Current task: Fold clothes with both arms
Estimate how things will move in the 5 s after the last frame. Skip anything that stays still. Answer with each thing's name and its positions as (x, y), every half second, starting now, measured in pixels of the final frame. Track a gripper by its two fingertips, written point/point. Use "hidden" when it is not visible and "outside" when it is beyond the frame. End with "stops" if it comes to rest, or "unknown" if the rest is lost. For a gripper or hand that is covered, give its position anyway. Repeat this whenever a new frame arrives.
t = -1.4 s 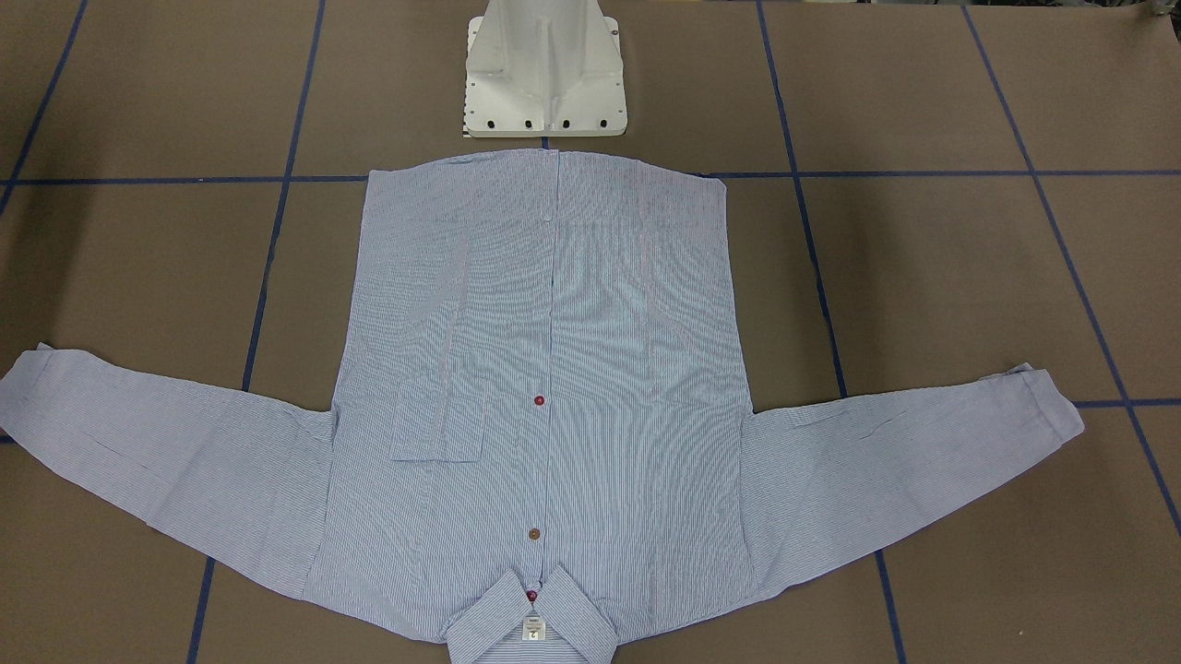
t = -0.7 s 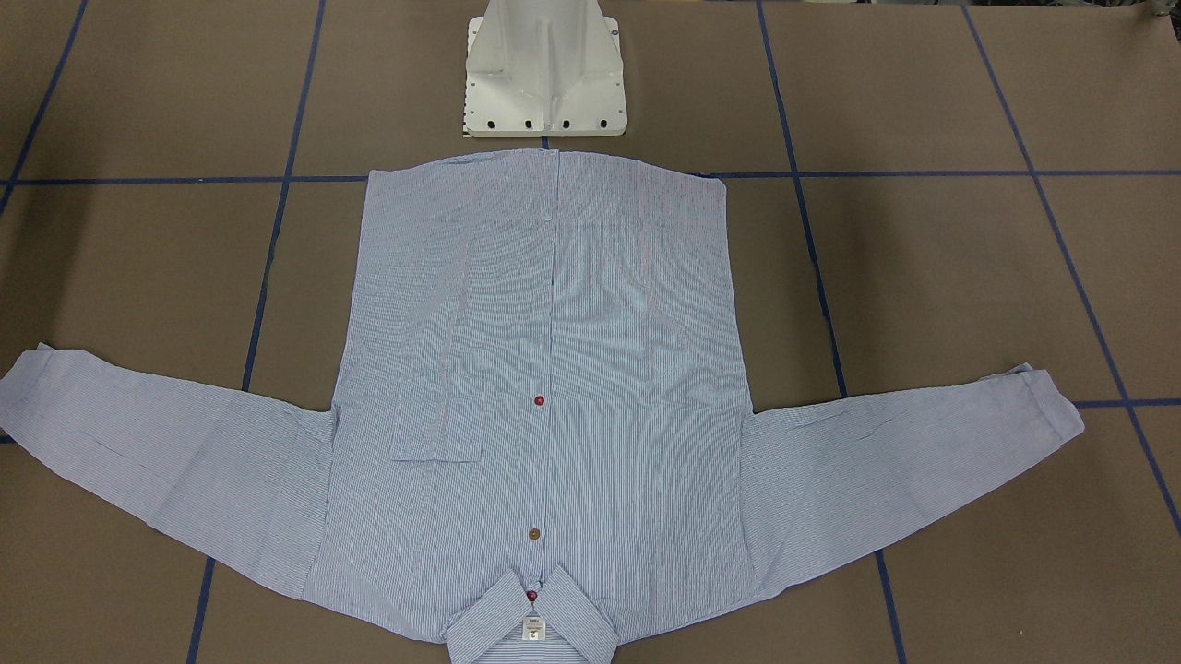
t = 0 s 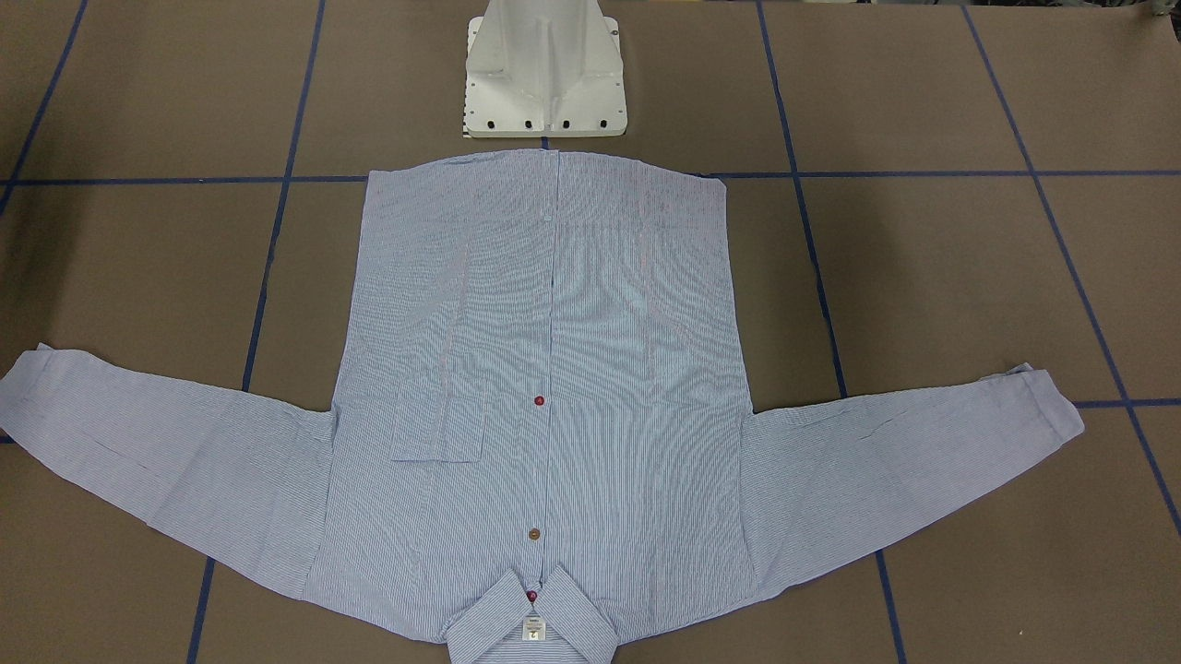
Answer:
robot's right gripper: outside outside outside (20, 364)/outside (35, 362)/outside (44, 359)/outside (43, 362)/(7, 363) (40, 365)/(15, 365) (33, 365)/(24, 365) stops

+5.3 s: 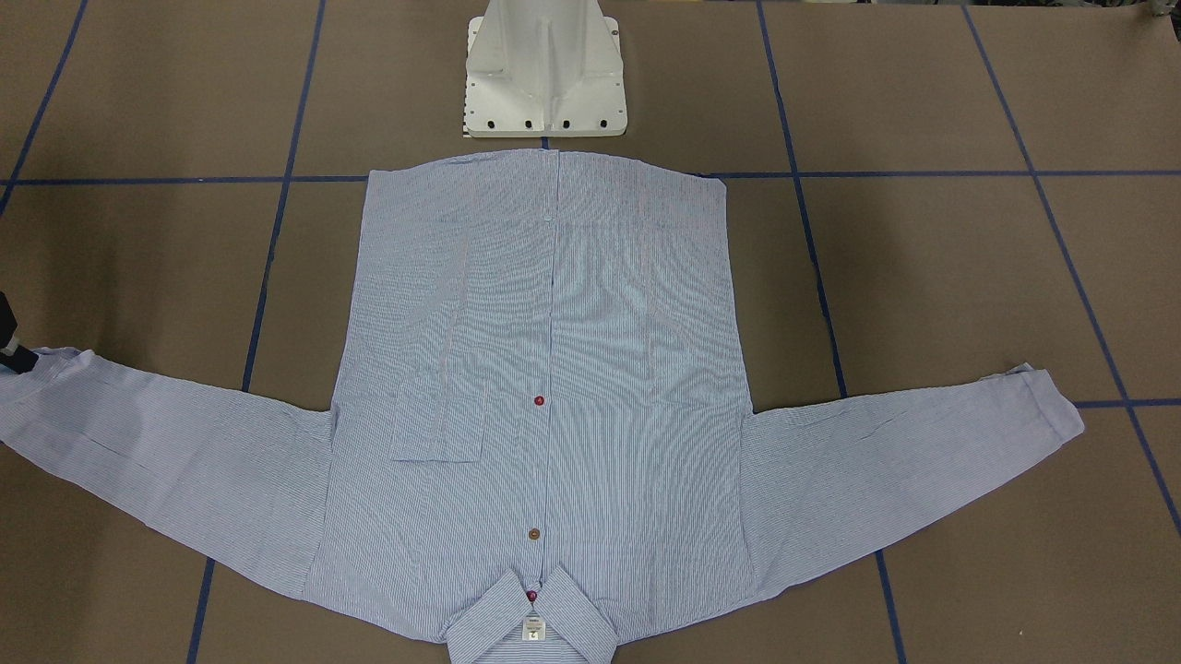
light blue striped shirt: (535, 417) (562, 416) (581, 415) (585, 415) stops
robot's left gripper: outside outside outside outside outside outside outside outside outside outside outside/(1140, 361)
robot's right gripper: (32, 367)/(32, 367) (124, 390)/(124, 391) (356, 413)/(356, 413) (488, 425)/(488, 425) (538, 440)/(538, 440) (598, 456)/(598, 457) (631, 456)/(630, 456) (673, 448)/(649, 459) (701, 428)/(631, 457) (618, 415)/(538, 432) (453, 401)/(363, 411)

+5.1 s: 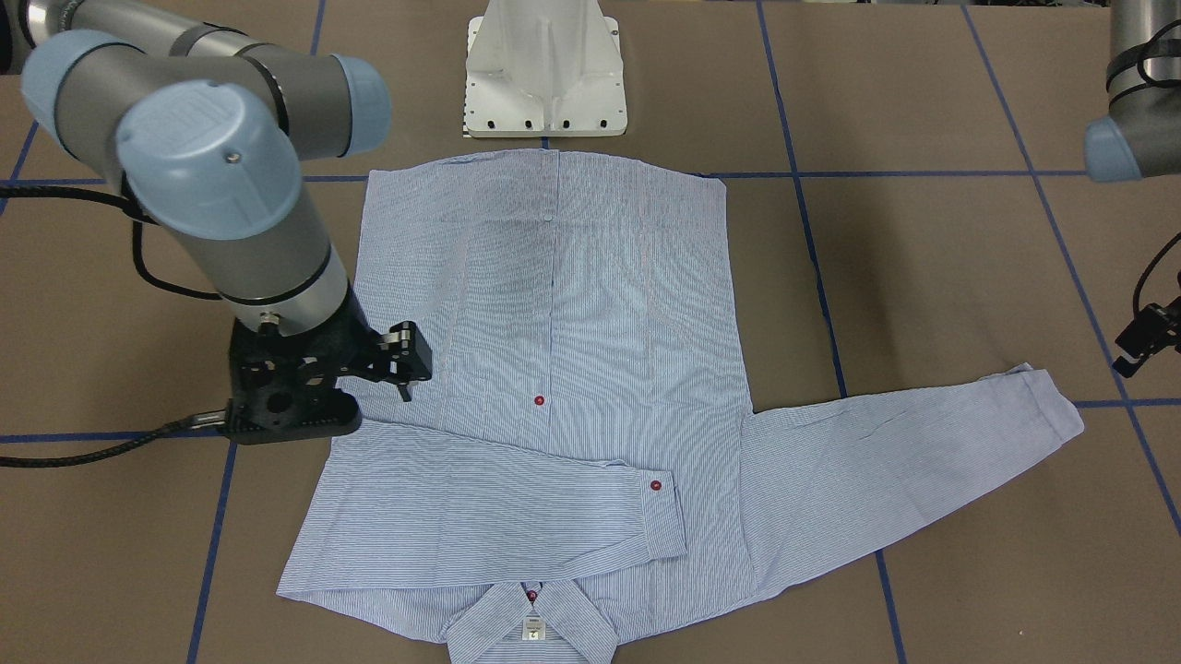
robot's left gripper: outside/(1126, 371) (1113, 370)/(1062, 388) (1092, 372)/(1047, 388) (1078, 375)/(1038, 390) (1074, 380)/(1038, 393) (1069, 386)/(1038, 397) (1066, 388)/(1039, 398) (1064, 389)/(1040, 398) (1059, 391)/(1037, 399) stops
robot's right gripper: (413, 397)/(321, 406) (259, 373)/(155, 387) (224, 351)/(121, 368) stops

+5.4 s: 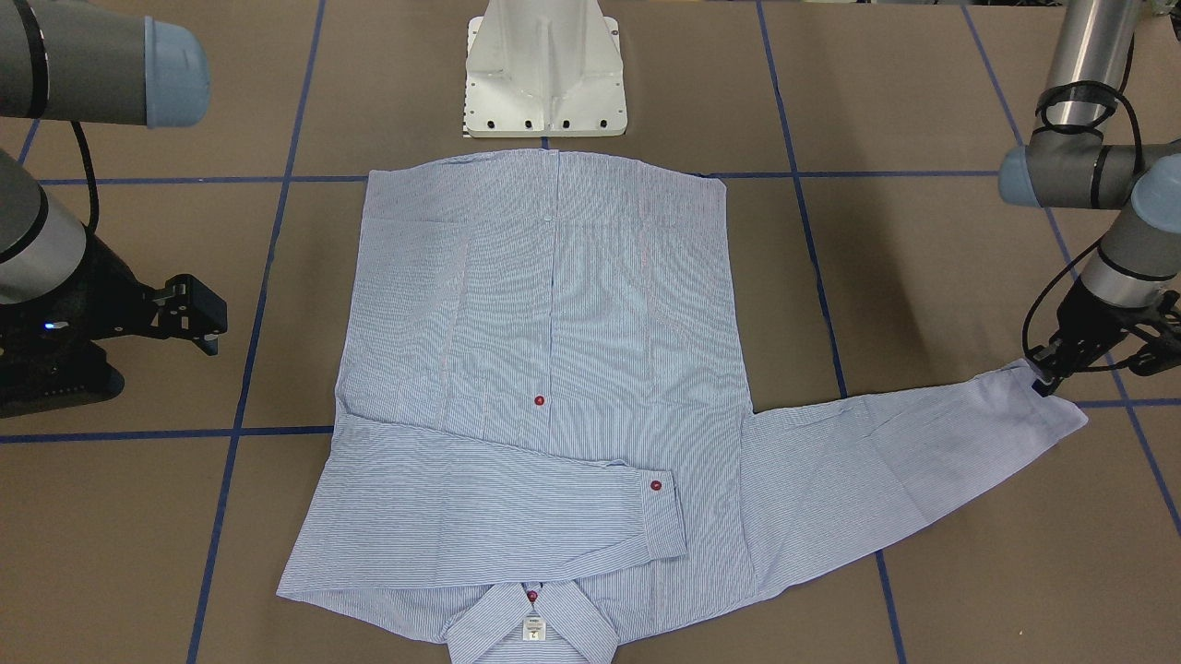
light blue striped shirt: (590, 415) (582, 414) (573, 414) (561, 411) (547, 406) (537, 402) stops
robot's left gripper: (1040, 393)/(1040, 394) (1011, 386)/(1011, 386) (925, 387)/(924, 387) (742, 386)/(741, 386) (569, 355)/(568, 355) (524, 373)/(523, 373) (477, 364)/(477, 364) (439, 331)/(427, 330) (468, 337)/(403, 329) (554, 401)/(487, 404) (631, 435)/(565, 444)
robot's right gripper: (214, 348)/(111, 364) (189, 348)/(85, 364) (132, 338)/(29, 354) (71, 323)/outside (50, 319)/outside (45, 323)/outside (45, 326)/outside (48, 328)/outside (56, 342)/outside (119, 353)/(29, 373) (221, 343)/(142, 356)

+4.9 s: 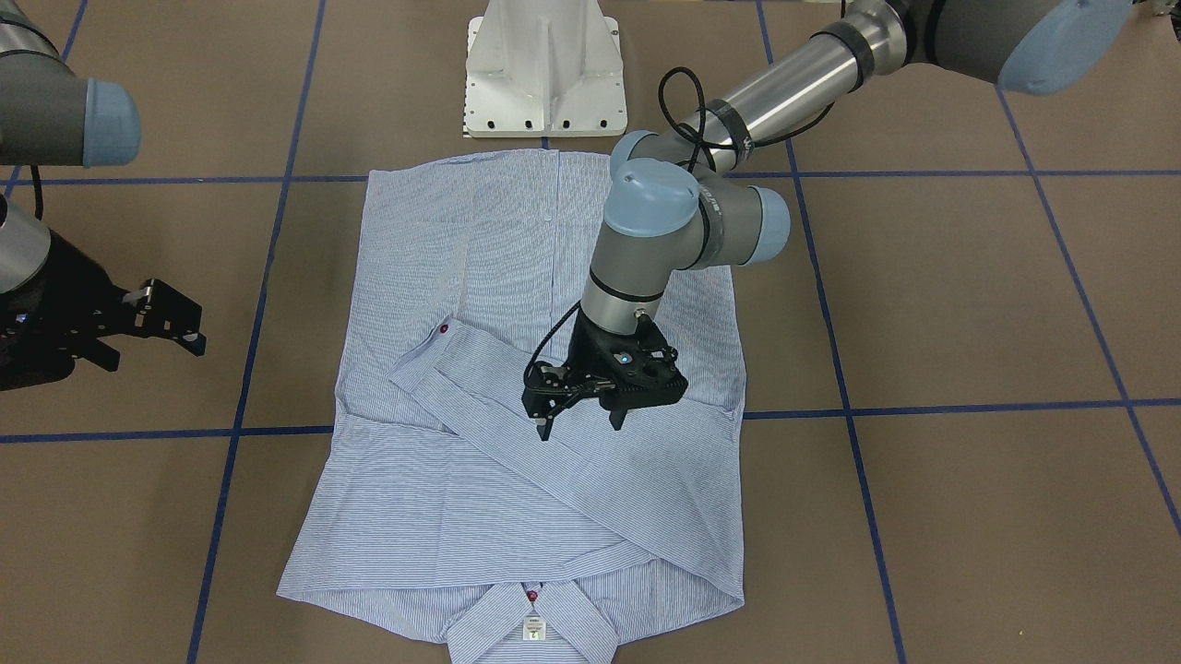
robot's left gripper: (607, 426)/(541, 434) (677, 424)/(614, 430) (730, 362)/(668, 363) (761, 291)/(699, 287) (751, 275)/(689, 269) stops
robot's right gripper: (199, 350)/(119, 364) (269, 318)/(195, 329) (330, 253)/(261, 262) (385, 197)/(326, 203) (375, 172)/(320, 178) (381, 166)/(328, 172) (393, 164)/(341, 171) (393, 166)/(348, 172) (384, 169)/(362, 172) stops

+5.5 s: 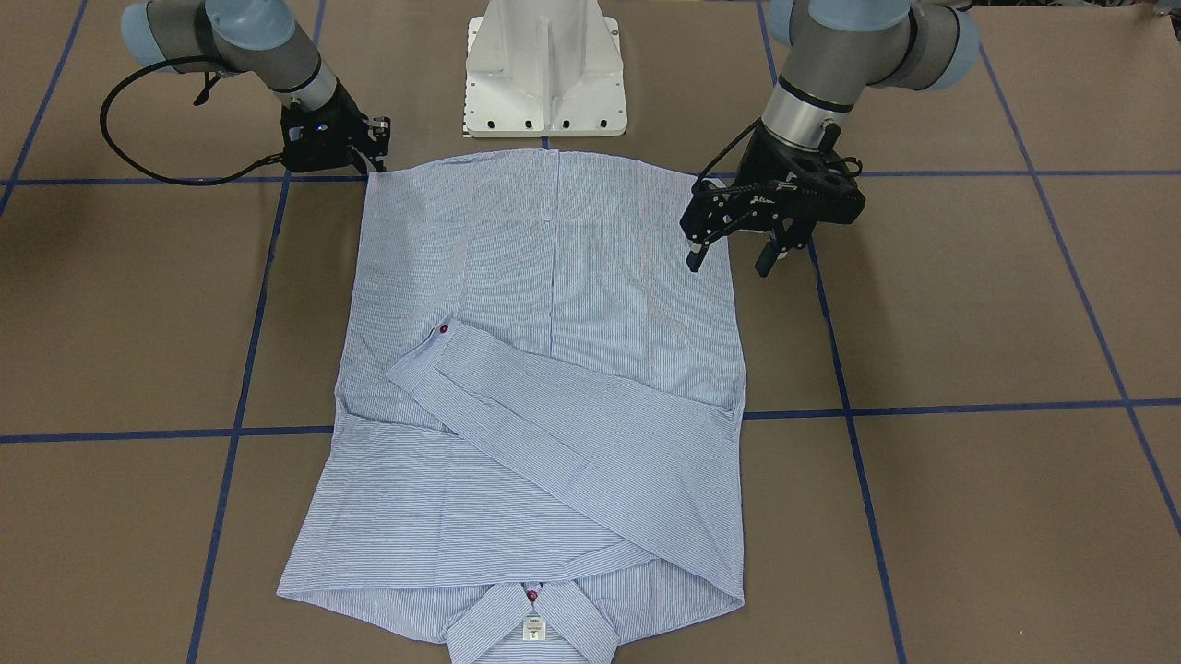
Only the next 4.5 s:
robot's left gripper: (757, 275)/(694, 270) (758, 276)/(694, 270) (760, 276)/(697, 271) (776, 277)/(714, 275) (792, 232)/(737, 235) (747, 181)/(700, 190) (731, 175)/(692, 183) (736, 176)/(697, 185) stops
robot's right gripper: (381, 169)/(365, 171) (376, 170)/(370, 171) (376, 168)/(376, 168) (381, 163)/(381, 163) (383, 164)/(383, 164) (383, 164)/(383, 164) (380, 165)/(380, 165) (373, 169)/(373, 169) (374, 172)/(359, 175) (388, 165)/(334, 174)

